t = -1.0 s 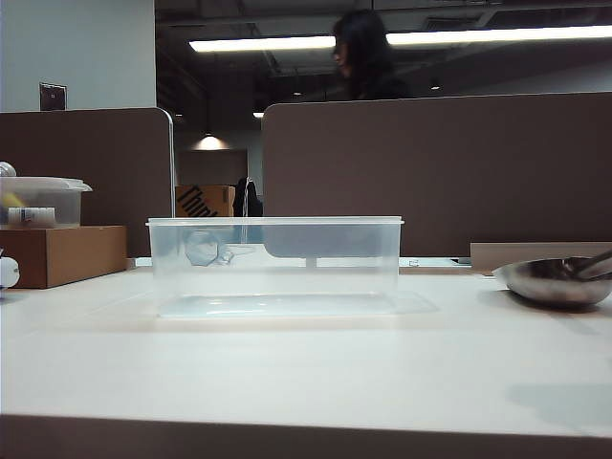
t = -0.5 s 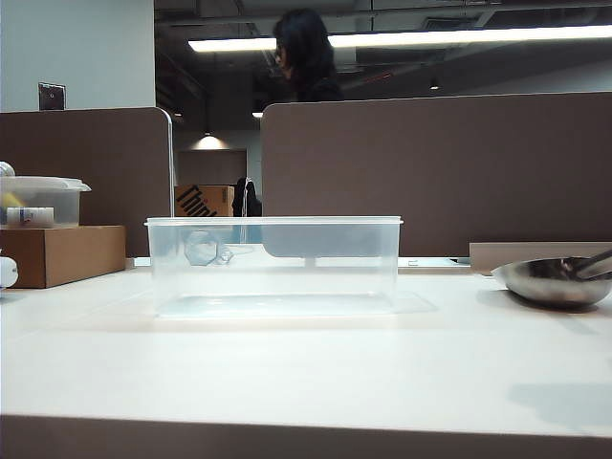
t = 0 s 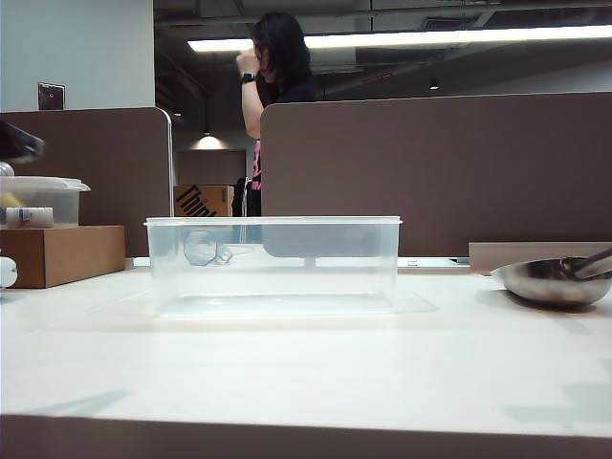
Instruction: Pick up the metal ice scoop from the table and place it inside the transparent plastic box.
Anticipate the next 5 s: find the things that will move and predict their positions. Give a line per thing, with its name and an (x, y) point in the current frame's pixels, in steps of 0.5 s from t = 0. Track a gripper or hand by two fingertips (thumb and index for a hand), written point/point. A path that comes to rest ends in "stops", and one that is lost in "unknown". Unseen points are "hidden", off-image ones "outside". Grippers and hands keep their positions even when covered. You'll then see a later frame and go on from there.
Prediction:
metal ice scoop: (561, 280) (561, 280) (561, 280) (561, 280) (562, 280) (563, 281) (564, 281) (503, 162) (328, 80) (265, 175) (263, 221)
hand on the left: outside outside outside (187, 183)/(183, 191) (232, 79)/(237, 73) (239, 69)/(245, 64) (234, 46)/(232, 39) (257, 43)/(260, 32) (254, 62)/(262, 56) (262, 70)/(270, 66) (260, 78)/(269, 74)
hand on the right: (254, 54)/(249, 49) (251, 63)/(250, 58) outside outside (289, 59)/(269, 64) (300, 52)/(287, 49) (328, 32)/(329, 24) (278, 36)/(275, 27) (286, 55)/(281, 49) (295, 70)/(287, 65) (296, 75)/(288, 71)
robot's left gripper: (32, 149)/(32, 149) (63, 181)/(63, 181) (63, 179)/(63, 179) (60, 168)/(61, 168) (60, 167)/(60, 167) (60, 167)/(60, 167) (60, 167)/(60, 167) (58, 157)/(58, 157) outside outside outside
robot's right gripper: outside outside (592, 74)/outside (590, 230)/outside (598, 238)/outside (593, 263)/outside outside (551, 161)/(564, 161) (398, 109)/(406, 106) (343, 198)/(346, 192) (355, 236)/(356, 229)

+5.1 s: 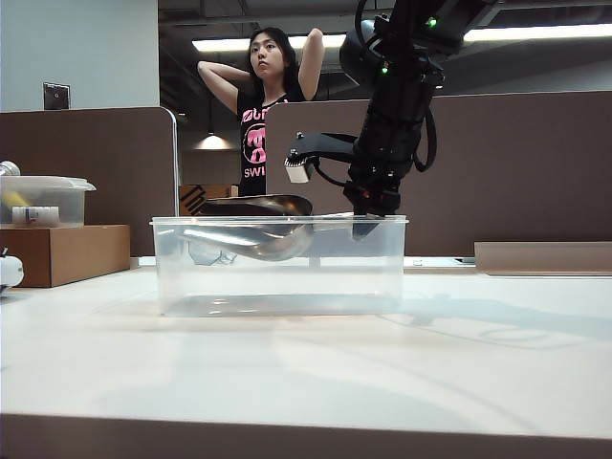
metal ice scoop: (263, 227) (280, 268) stops
hand on the left: (260, 79)/(269, 76) (263, 47)/(267, 37) (263, 55)/(264, 46) (263, 55)/(266, 42) (267, 50)/(270, 30) (266, 49)/(269, 30) (263, 50)/(263, 33) (256, 59)/(255, 45) (246, 88)/(246, 76) (212, 197)/(204, 198) (223, 216)/(217, 222)
hand on the right: (296, 76)/(288, 72) (270, 45)/(264, 37) (276, 48)/(274, 39) (277, 50)/(279, 36) (274, 50)/(281, 29) (272, 48)/(273, 29) (273, 48)/(269, 32) (278, 52)/(270, 39) (284, 62)/(281, 49) outside outside
robot's right gripper: (356, 236)/(357, 229) (366, 212)/(373, 196) outside outside outside outside outside outside outside outside outside

